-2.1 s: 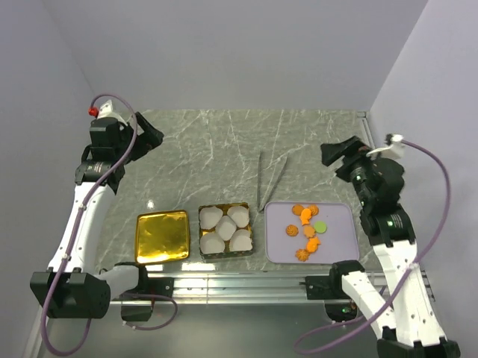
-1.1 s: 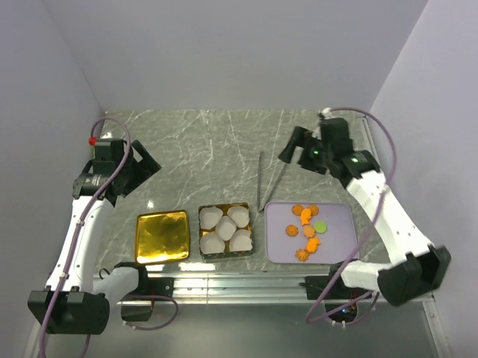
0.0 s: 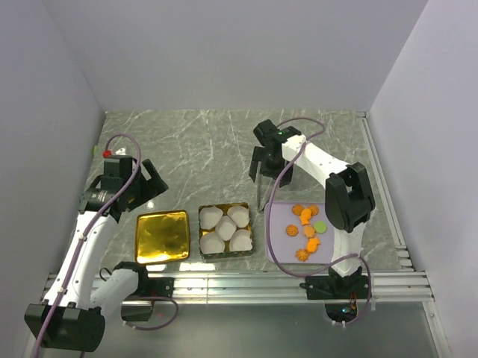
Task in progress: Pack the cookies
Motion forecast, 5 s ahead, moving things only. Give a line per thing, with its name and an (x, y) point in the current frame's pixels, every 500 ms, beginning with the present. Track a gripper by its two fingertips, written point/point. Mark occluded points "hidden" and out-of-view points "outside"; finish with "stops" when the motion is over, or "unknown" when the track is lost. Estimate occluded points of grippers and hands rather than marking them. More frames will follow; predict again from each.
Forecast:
metal tongs: (270, 181) (270, 181) (266, 180) (264, 177) (272, 164) (290, 158) (308, 185) (309, 212) (311, 223) (313, 227) (313, 220)
robot's right gripper: (256, 181)/(279, 186) (254, 190)/(276, 195) (252, 195)/(273, 199) (256, 194)/(268, 196) (264, 181)/(273, 182) (282, 165)/(292, 168) (305, 198)/(316, 201) (308, 222)/(320, 226) (310, 233)/(323, 238) (309, 238)/(320, 242) (310, 236)/(318, 239)

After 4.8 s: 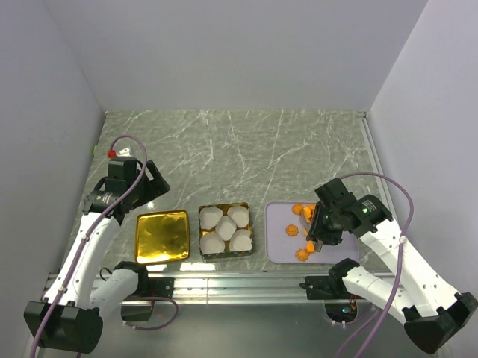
metal tongs: (313, 226) (312, 209) (281, 202) (247, 204) (227, 210) (225, 211) (223, 206) (248, 210) (282, 225) (298, 235) (300, 239)
orange fish-shaped cookie: (308, 214) (306, 194) (268, 187) (230, 192) (214, 201) (213, 203) (209, 211) stops
robot's left gripper: (147, 197)/(168, 186) (147, 197)/(168, 186) (147, 197)/(168, 186) (147, 197)/(168, 186) (147, 197)/(168, 186) (147, 197)/(168, 186) (147, 197)/(168, 186) (147, 197)/(168, 186) (148, 197)/(168, 186) (152, 198)/(173, 188) (157, 199)/(178, 190)
robot's right gripper: (309, 238)/(318, 241) (310, 218)/(318, 221) (290, 208)/(298, 210) (243, 215)/(251, 215) (233, 219)/(241, 219) (230, 220)/(239, 219) (226, 216)/(238, 216) (246, 216)/(259, 216) (285, 238)/(298, 239) (298, 247)/(313, 250) (298, 249)/(311, 252)

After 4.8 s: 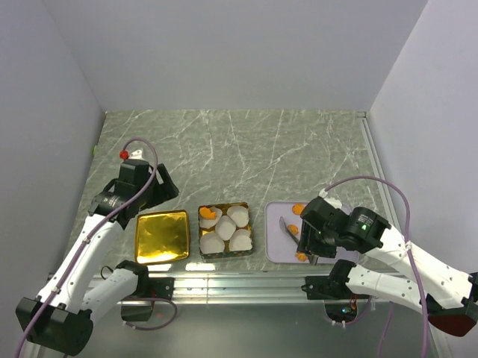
metal tongs: (300, 238) (300, 240) (299, 241) (293, 234) (278, 219) (261, 212) (253, 211) (252, 211) (263, 212) (291, 217) (312, 222)
round orange cookie: (292, 230) (292, 230) (290, 230) (284, 223) (267, 209) (249, 204) (241, 207) (239, 213) (238, 221) stops
robot's right gripper: (299, 249)/(314, 252) (298, 251)/(308, 254) (297, 254)/(306, 256) (295, 249)/(304, 251) (282, 231)/(290, 232) (261, 221)/(270, 222) (253, 222)/(262, 222) (252, 222)/(263, 222) (257, 220)/(269, 221) (293, 232)/(305, 234) (310, 227)/(322, 231)

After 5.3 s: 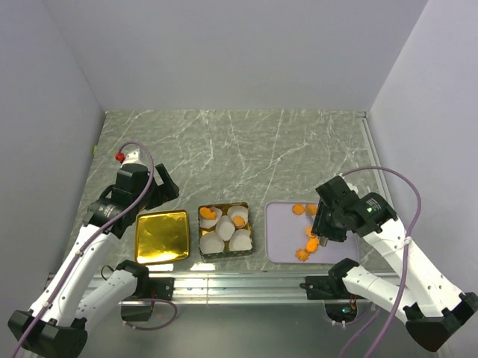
metal tongs: (317, 225) (316, 225) (315, 222) (307, 219) (288, 214) (268, 212) (247, 220) (242, 222) (240, 220) (240, 211) (256, 204)
round orange cookie: (311, 210) (311, 210) (312, 209) (302, 208) (277, 205) (253, 204) (232, 213) (227, 216) (226, 233) stops
robot's left gripper: (153, 198)/(177, 188) (153, 198)/(177, 188) (153, 198)/(177, 188) (150, 197)/(174, 187) (150, 197)/(173, 186) (149, 197)/(173, 186) (149, 197)/(173, 186) (149, 197)/(172, 186) (148, 197)/(171, 186) (152, 124)/(157, 107) (155, 69)/(129, 42)
robot's right gripper: (314, 232)/(325, 236) (312, 233)/(324, 237) (311, 231)/(321, 234) (310, 223)/(318, 226) (304, 210)/(312, 213) (267, 224)/(276, 225) (248, 230)/(256, 230) (246, 233)/(255, 233) (245, 233)/(257, 232) (244, 224)/(256, 223) (259, 212)/(271, 212)

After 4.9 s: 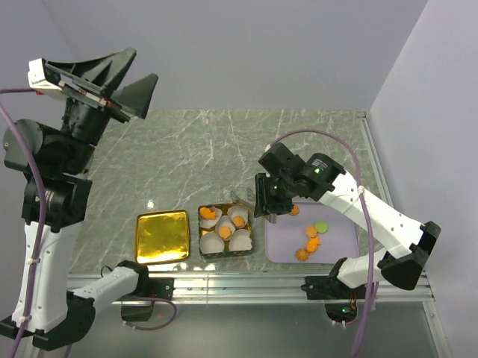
metal tongs: (254, 204) (270, 200) (287, 200) (301, 209) (302, 207) (301, 215) (300, 214) (299, 213) (297, 209) (276, 212) (241, 227)
round orange cookie: (293, 210) hidden hidden (293, 210) (293, 210) (294, 209) (294, 209) (294, 207) (291, 203) (267, 202) (229, 218)
robot's left gripper: (154, 75)/(132, 48) (166, 54)/(128, 22) (181, 50)/(146, 14) (172, 128)/(178, 107) (133, 190)/(156, 176) (129, 192)/(155, 181) (127, 193)/(152, 181) stops
robot's right gripper: (256, 215)/(268, 215) (267, 208)/(279, 211) (285, 210)/(296, 216) (296, 216)/(309, 222) (301, 215)/(315, 218) (298, 223)/(311, 227) (295, 224)/(307, 227) (295, 224)/(305, 227) (295, 218)/(304, 221) (282, 219)/(291, 221) (246, 234)/(255, 233)

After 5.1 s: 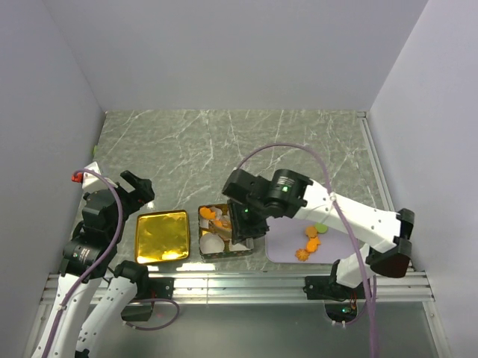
metal tongs: (231, 233) (223, 240) (223, 239) (250, 227) (293, 223) (308, 227) (315, 227) (314, 221) (314, 209) (304, 177) (299, 164)
round orange cookie: (217, 224) (210, 232) (212, 247) stops
lavender tray: (311, 233) (311, 233) (311, 233) (311, 233) (311, 233) (311, 233) (311, 233) (311, 232) (310, 226) (305, 206) (301, 197)
round green cookie: (320, 227) (320, 227) (320, 227) (320, 227) hidden hidden hidden hidden hidden (315, 201) (311, 192)
orange leaf-shaped cookie: (311, 232) (311, 232) (311, 232) (311, 232) hidden hidden (311, 232) (311, 232) (310, 225) (305, 205) (302, 195)
orange fish-shaped cookie: (313, 245) (313, 245) (313, 245) (313, 245) (313, 245) (313, 245) (313, 245) (313, 244) (310, 238) (306, 216) (301, 207)
orange flower-shaped cookie: (302, 254) (302, 254) (302, 254) (302, 254) (302, 254) (302, 254) (302, 254) (301, 254) (298, 246) (294, 225) (290, 214)
robot's right gripper: (234, 241)/(244, 240) (225, 249)/(235, 247) (224, 251)/(236, 248) (247, 237)/(259, 236) (295, 235)/(306, 238) (305, 235)/(317, 240) (312, 236)/(323, 241) (308, 232)/(319, 236) (306, 222)/(315, 225) (291, 191)/(299, 194) (292, 177)/(300, 180)

